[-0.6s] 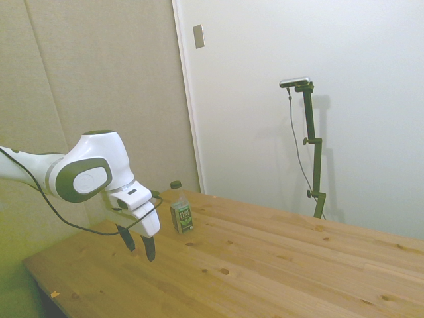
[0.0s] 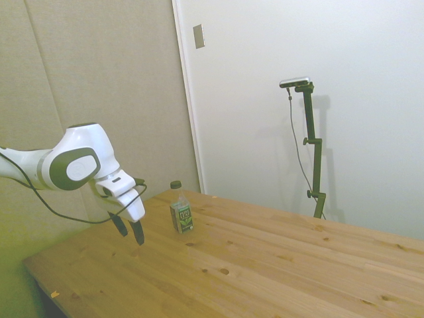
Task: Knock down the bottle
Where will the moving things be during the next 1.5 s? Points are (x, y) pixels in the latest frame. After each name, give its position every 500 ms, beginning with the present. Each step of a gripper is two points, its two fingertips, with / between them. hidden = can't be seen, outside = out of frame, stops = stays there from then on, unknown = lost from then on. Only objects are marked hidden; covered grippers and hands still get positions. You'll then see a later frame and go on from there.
gripper: (140, 239)/(126, 231) (155, 213)/(146, 208) (160, 200)/(158, 198) (168, 191)/(168, 191)

